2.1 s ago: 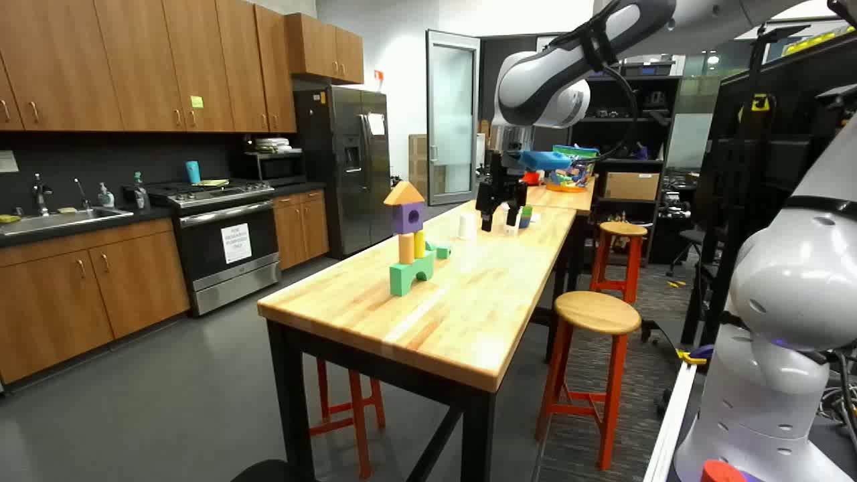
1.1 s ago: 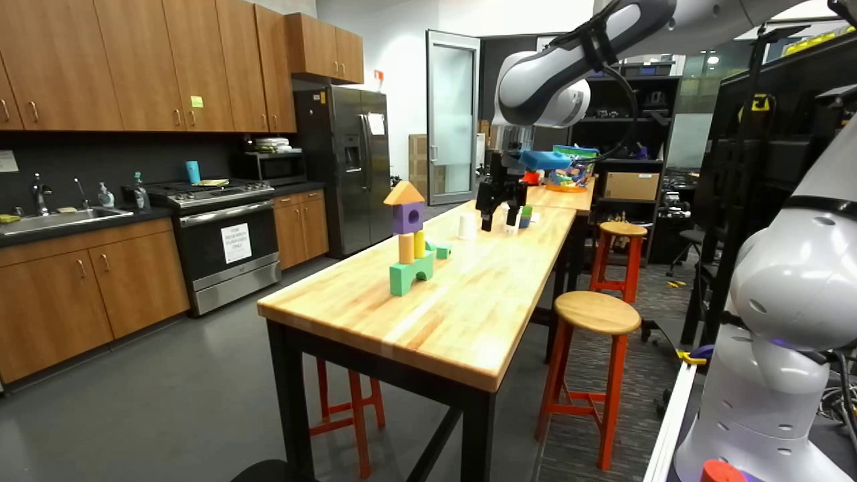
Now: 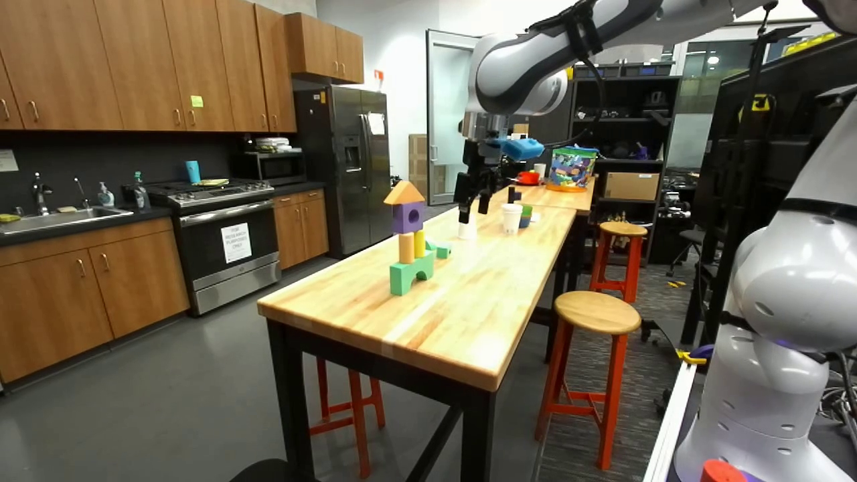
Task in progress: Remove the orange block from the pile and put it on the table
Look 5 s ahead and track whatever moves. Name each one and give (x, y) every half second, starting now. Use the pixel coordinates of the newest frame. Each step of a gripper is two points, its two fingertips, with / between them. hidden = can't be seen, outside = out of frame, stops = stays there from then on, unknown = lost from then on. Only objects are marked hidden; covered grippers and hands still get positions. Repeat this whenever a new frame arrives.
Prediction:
gripper: (481, 217)/(463, 225) (461, 210)/(443, 219) (453, 204)/(433, 212) (439, 192)/(419, 200) (422, 187)/(400, 195) (400, 197)/(372, 204) (396, 199)/(366, 206) (396, 199)/(366, 206) (393, 200)/(364, 207) (393, 186)/(364, 193) (406, 175)/(378, 182)

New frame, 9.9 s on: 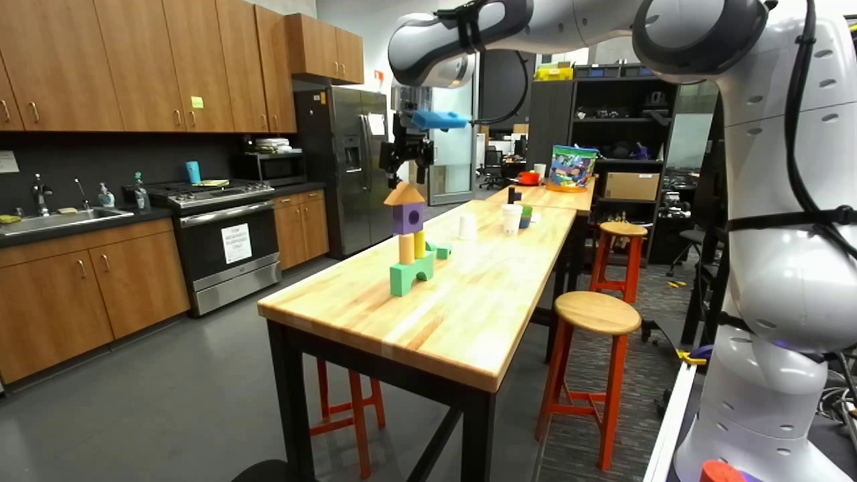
orange triangular block: (404, 194) (404, 194) (404, 194) (403, 194) (400, 195) (397, 195) (395, 195) (395, 195) (396, 187) (395, 159) (395, 143)
purple block with a hole: (407, 218) (407, 218) (407, 218) (407, 218) (405, 218) (404, 218) (403, 218) (403, 218) (402, 224) (399, 248) (402, 248)
gripper: (419, 185)/(393, 189) (420, 187)/(394, 192) (416, 187)/(391, 192) (412, 188)/(386, 193) (412, 187)/(386, 192) (405, 189)/(393, 192) (402, 187)/(396, 188) (401, 186)/(397, 187) (400, 183)/(399, 183) (400, 150)/(400, 150) (402, 133)/(401, 133)

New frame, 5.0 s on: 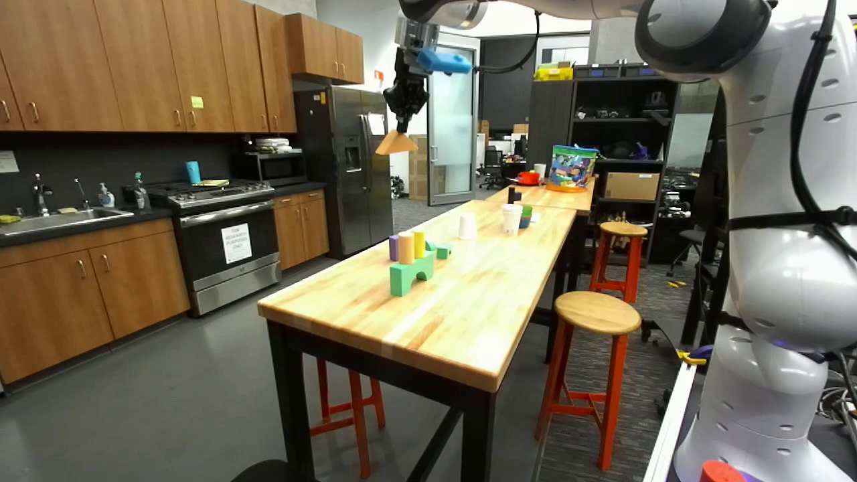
orange triangular block: (395, 143) (409, 150) (430, 169) (451, 189) (470, 207) (480, 220) (485, 225) (485, 240) (479, 276) (477, 291) (477, 291)
gripper: (402, 133)/(401, 133) (414, 139)/(413, 139) (433, 162)/(432, 163) (448, 185)/(448, 185) (475, 199)/(474, 199) (483, 212)/(482, 212) (487, 217)/(486, 217) stops

